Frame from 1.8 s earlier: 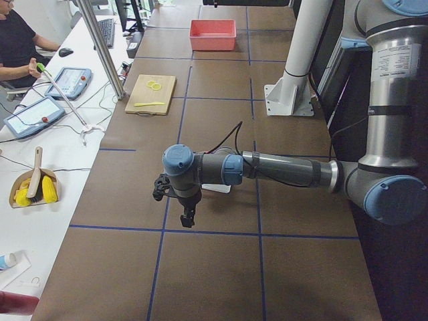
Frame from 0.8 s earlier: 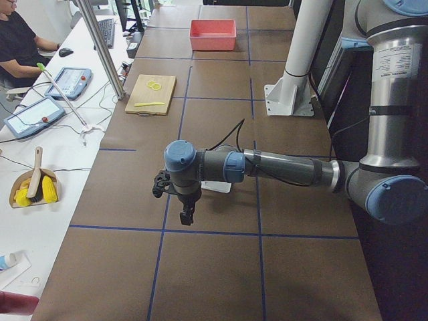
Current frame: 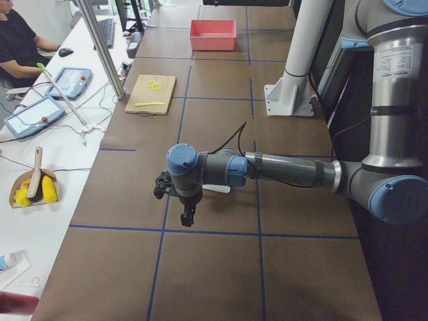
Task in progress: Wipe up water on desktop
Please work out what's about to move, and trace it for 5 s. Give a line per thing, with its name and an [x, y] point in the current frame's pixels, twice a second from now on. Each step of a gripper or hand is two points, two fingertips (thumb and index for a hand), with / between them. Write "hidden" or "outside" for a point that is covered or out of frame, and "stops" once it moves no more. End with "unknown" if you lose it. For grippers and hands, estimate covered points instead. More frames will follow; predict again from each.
grey and pink cloth: hidden hidden [202, 165] [202, 165] [202, 165] [201, 164] [200, 163] [201, 138] [203, 109] [202, 91] [203, 78]
robot's left gripper: [191, 222]/[198, 200] [188, 194]/[195, 173] [194, 175]/[200, 157] [194, 171]/[200, 155] [196, 172]/[200, 159] [197, 166]/[199, 162] [197, 161]/[197, 160] [193, 137]/[193, 136] [205, 101]/[205, 100] [206, 82]/[206, 81] [203, 68]/[203, 67]
robot's right gripper: [217, 7]/[216, 2] [218, 8]/[217, 3] [219, 8]/[218, 3] [219, 9]/[218, 5] [219, 9]/[218, 5] [219, 9]/[218, 5] [219, 9]/[218, 5] [219, 10]/[218, 7] [216, 17]/[214, 14] [214, 29]/[213, 26] [216, 44]/[214, 41]

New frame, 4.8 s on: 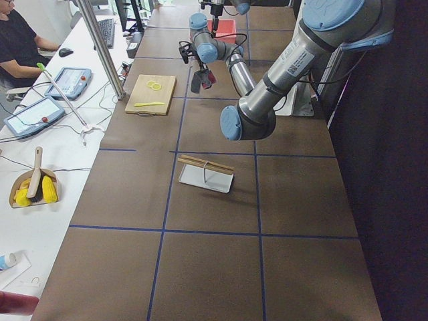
grey and pink cloth: [202, 80] [204, 75] [206, 70] [208, 66] [209, 64] [210, 65] [211, 65] [211, 66] [212, 66] [216, 67] [221, 69]
robot's left gripper: [203, 73]/[203, 72] [206, 65]/[205, 64] [207, 61]/[206, 61] [207, 58]/[207, 57] [209, 56]/[208, 55] [210, 57]/[210, 56] [211, 57]/[210, 57] [211, 57]/[211, 57] [212, 58]/[211, 56] [216, 60]/[211, 55] [213, 63]/[203, 51]
robot's right gripper: [215, 38]/[214, 35] [217, 48]/[214, 47] [219, 59]/[214, 55] [220, 63]/[215, 58] [220, 63]/[215, 59] [219, 64]/[215, 59] [219, 65]/[215, 60] [218, 65]/[215, 61] [216, 63]/[216, 63] [216, 62]/[216, 62] [221, 58]/[221, 57]

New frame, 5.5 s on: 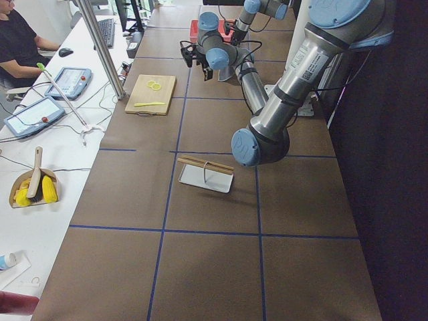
grey and pink cloth: [225, 71] hidden hidden hidden hidden hidden [228, 85] [224, 80] [218, 69] [212, 28] [217, 15]
hand on the left: [41, 68]/[45, 72] [41, 68]/[45, 72] [41, 68]/[45, 72] [42, 67]/[46, 69] [44, 64]/[48, 65] [47, 58]/[52, 58] [50, 53]/[56, 52] stops
robot's left gripper: [206, 80]/[199, 66] [192, 96]/[189, 81] [181, 107]/[180, 92] [178, 113]/[178, 98] [176, 119]/[177, 104] [176, 124]/[178, 109] [171, 139]/[177, 124] [169, 163]/[177, 145] [165, 181]/[176, 163] [169, 188]/[179, 169] [171, 190]/[180, 171]
robot's right gripper: [231, 55]/[230, 55] [232, 54]/[232, 54] [228, 74]/[228, 73] [225, 88]/[225, 88] [226, 69]/[226, 69] [229, 59]/[229, 59] [232, 79]/[232, 79] [230, 89]/[230, 88] [225, 62]/[225, 62] [218, 21]/[218, 21] [222, 7]/[222, 6]

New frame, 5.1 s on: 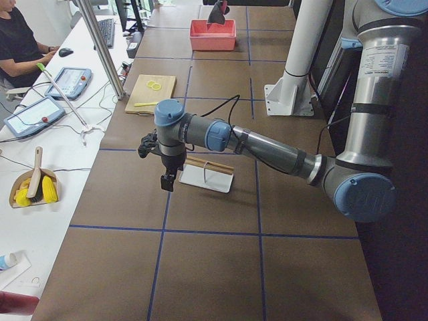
grey and pink cloth: [217, 13] [220, 27] [221, 36] stops
robot's left gripper: [171, 191]/[181, 172] [172, 192]/[181, 173] [173, 193]/[182, 174] [174, 204]/[183, 184] [177, 210]/[186, 188] [187, 216]/[193, 192] [207, 222]/[212, 198] [207, 224]/[212, 200] [203, 221]/[208, 197] stops
robot's right gripper: [222, 7]/[222, 7] [220, 17]/[220, 17] [220, 22]/[220, 19] [217, 11]/[216, 6] [221, 3]/outside stops

